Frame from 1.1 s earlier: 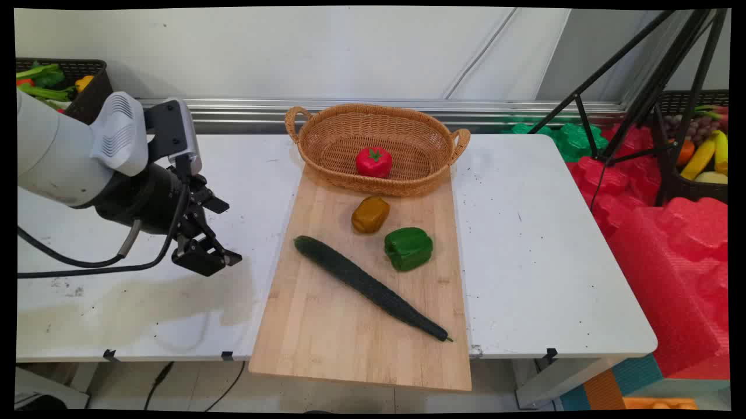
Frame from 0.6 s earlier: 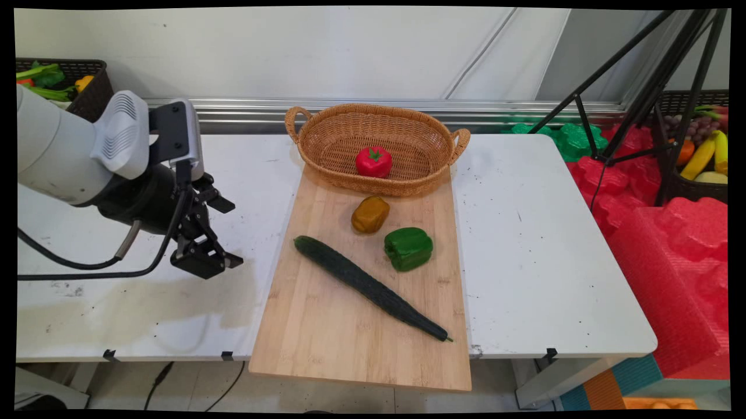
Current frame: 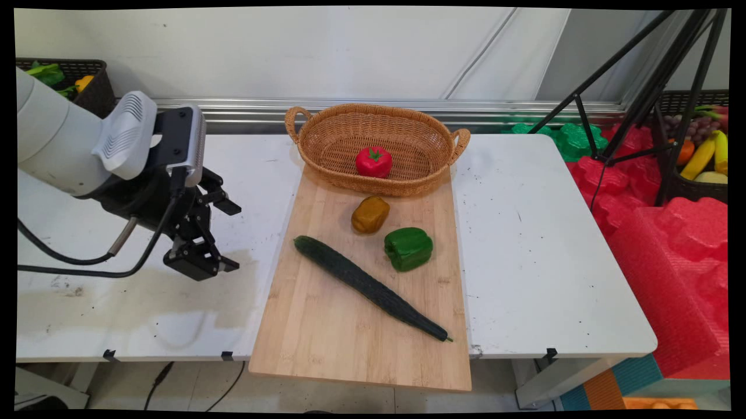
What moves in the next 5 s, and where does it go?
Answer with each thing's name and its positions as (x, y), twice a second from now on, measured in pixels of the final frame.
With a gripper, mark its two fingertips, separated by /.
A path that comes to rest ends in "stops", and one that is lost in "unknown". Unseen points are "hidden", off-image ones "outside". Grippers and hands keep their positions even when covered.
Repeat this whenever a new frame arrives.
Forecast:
long dark green cucumber: (371, 287) (371, 287) (371, 287) (371, 287) (371, 287) (364, 288) (357, 289) (360, 257) (369, 202) (392, 140) (405, 100)
black robot gripper: (239, 267)/(240, 211) (255, 261)/(258, 206) (296, 268)/(300, 213) (331, 282)/(338, 232) (349, 298)/(361, 258) (342, 297)/(356, 265) (336, 296)/(350, 271) (341, 265)/(353, 243) (354, 213)/(361, 193) (382, 152)/(380, 133) (402, 110)/(393, 95)

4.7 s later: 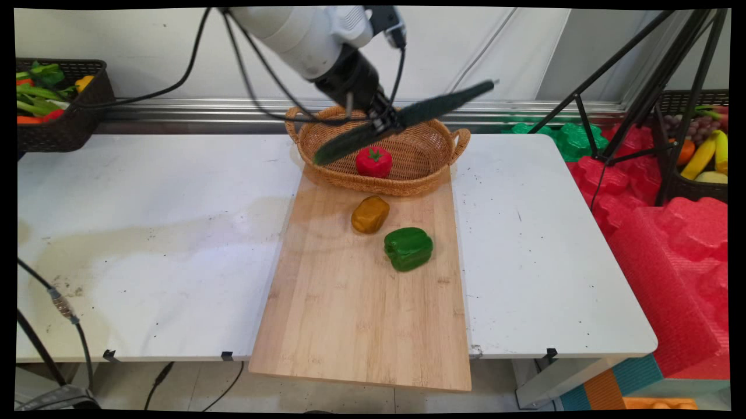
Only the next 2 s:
long dark green cucumber: (402, 119) (405, 93) (393, 95) (381, 106) (371, 120)
black robot gripper: (394, 130)/(388, 113) (405, 102)/(395, 88) (396, 101)/(385, 88) (387, 108)/(374, 97) (379, 119)/(366, 110)

